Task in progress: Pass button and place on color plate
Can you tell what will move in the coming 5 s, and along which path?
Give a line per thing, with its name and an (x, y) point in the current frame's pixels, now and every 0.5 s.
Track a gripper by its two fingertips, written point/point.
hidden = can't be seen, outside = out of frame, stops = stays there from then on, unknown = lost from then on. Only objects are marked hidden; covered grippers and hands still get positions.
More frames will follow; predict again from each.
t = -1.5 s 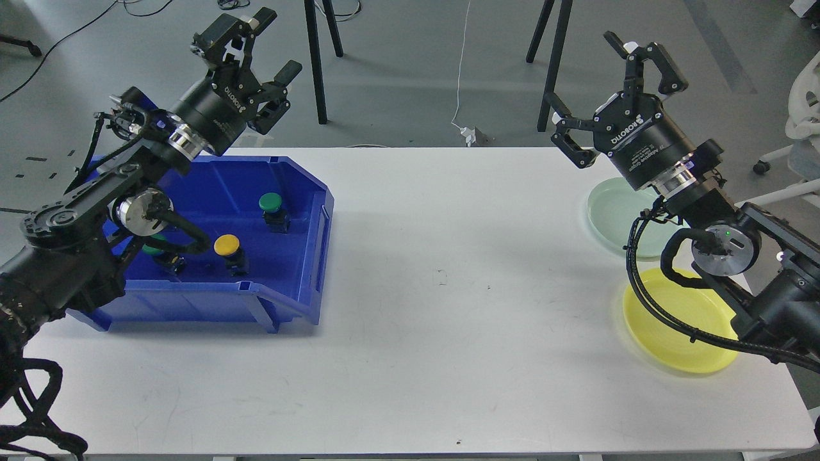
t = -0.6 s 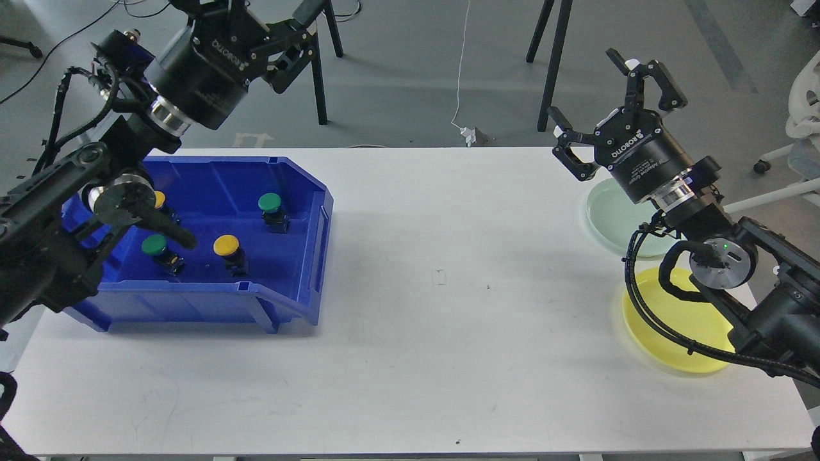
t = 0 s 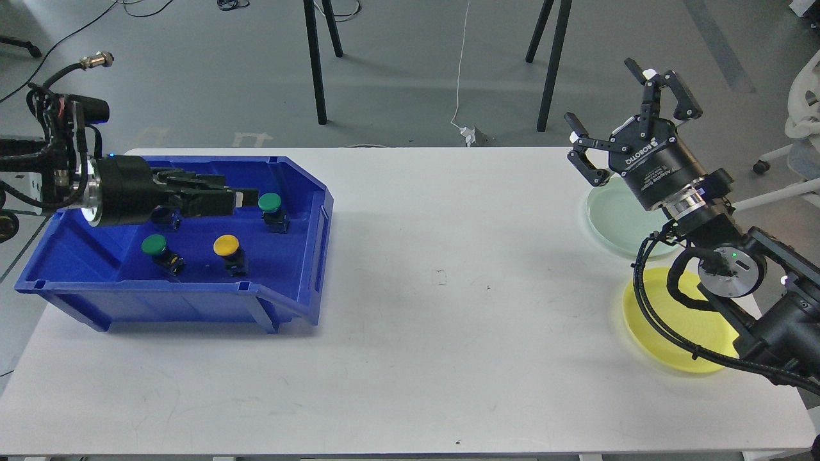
yellow push button: (231, 254) (231, 254) (231, 254) (231, 254) (233, 254) (233, 254) (241, 219) (269, 134) (445, 126) (463, 137) (463, 139)
robot's left gripper: (253, 198)/(222, 189) (245, 229)/(213, 220) (244, 239)/(210, 231) (243, 247)/(210, 239) (246, 253)/(213, 246) (242, 253)/(220, 248) (233, 252)/(228, 251) (249, 138)/(245, 139) (432, 118)/(430, 123) (449, 132)/(447, 138) (450, 133)/(449, 139)
robot's right gripper: (627, 61)/(571, 110) (621, 74)/(566, 120) (621, 75)/(566, 120) (621, 79)/(567, 124) (621, 83)/(567, 128) (621, 87)/(567, 131) (621, 89)/(568, 133) (642, 73)/(583, 116) (651, 21)/(588, 73) (521, 106)/(486, 156) (481, 116)/(456, 153)

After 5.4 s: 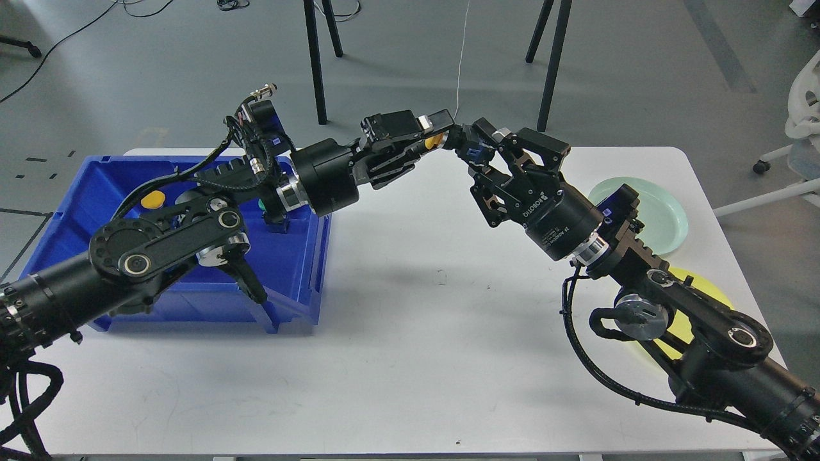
yellow push button: (460, 141) (494, 130) (537, 121) (690, 215) (716, 277) (702, 300) hidden hidden (715, 302) stops
robot's left gripper: (448, 138)/(446, 144) (444, 126)/(438, 152) (435, 110)/(432, 147) (428, 113)/(427, 151) (429, 114)/(427, 151) (428, 114)/(427, 151) (429, 114)/(427, 151) (404, 84)/(408, 126) (276, 89)/(272, 121) (209, 175)/(172, 170) (173, 230)/(130, 220)
robot's right gripper: (474, 124)/(464, 138) (469, 129)/(468, 131) (531, 113)/(531, 114) (732, 220)/(731, 220) (740, 294)/(739, 295) (720, 294)/(703, 307) (730, 286)/(700, 309) (725, 165)/(668, 200) (652, 49)/(590, 92) (638, 66)/(578, 107) (640, 80)/(581, 120)

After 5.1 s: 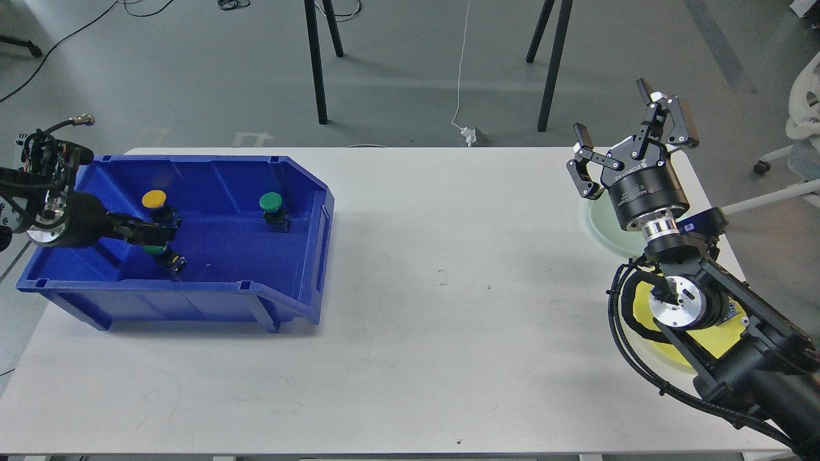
green push button: (161, 254) (161, 254) (164, 252) (164, 252) (161, 252) (228, 181) (442, 98) (486, 122) (481, 147) (482, 158) (481, 163)
robot's left gripper: (169, 236)/(126, 226) (170, 245)/(128, 236) (166, 254)/(133, 247) (164, 251)/(139, 245) (156, 252)/(148, 250) (208, 187)/(202, 186) (407, 83)/(404, 88) (465, 131)/(462, 136) (465, 151)/(462, 155) (465, 156)/(462, 160) (462, 170)/(458, 173)
robot's right gripper: (640, 81)/(581, 121) (640, 86)/(581, 125) (640, 89)/(582, 128) (640, 92)/(582, 131) (640, 96)/(583, 134) (646, 93)/(588, 132) (632, 100)/(576, 150) (575, 123)/(520, 177) (553, 130)/(501, 183) (532, 135)/(488, 178) (527, 132)/(487, 173)

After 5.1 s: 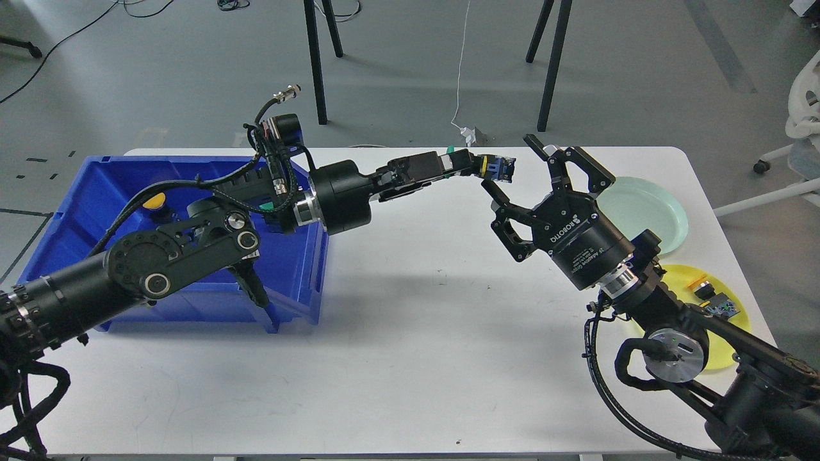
green push button: (480, 164) (483, 164) (478, 177) (477, 178) (477, 181) (478, 180) (488, 176) (508, 170) (527, 164) (614, 169) (664, 200)
robot's left gripper: (463, 171)/(459, 174) (466, 168)/(462, 171) (461, 180)/(457, 182) (460, 187)/(456, 189) (460, 188)/(455, 190) (464, 183)/(452, 189) (463, 180)/(448, 187) (460, 176)/(442, 186) (451, 164)/(434, 180) stops
robot's right gripper: (527, 136)/(488, 176) (513, 155)/(478, 196) (508, 156)/(478, 192) (497, 163)/(482, 182) (492, 171)/(485, 179) (487, 175)/(487, 175) (487, 175)/(486, 175) (489, 177)/(489, 177) (515, 169)/(515, 170) (653, 169)/(652, 169) (678, 201)/(678, 201)

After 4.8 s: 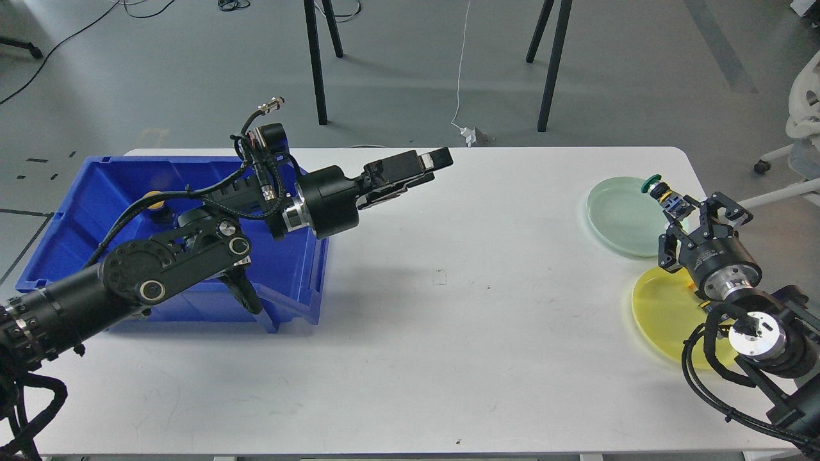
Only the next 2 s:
green push button: (666, 197) (657, 207) (659, 213) (665, 209) hidden
robot's left gripper: (446, 166)/(429, 183) (445, 165)/(428, 183) (445, 166)/(429, 183) (443, 158)/(427, 177) (266, 24)/(290, 72)
robot's right gripper: (678, 201)/(678, 201) (669, 210)/(667, 211) (678, 203)/(655, 223) (684, 180)/(643, 215) (602, 17)/(547, 67)

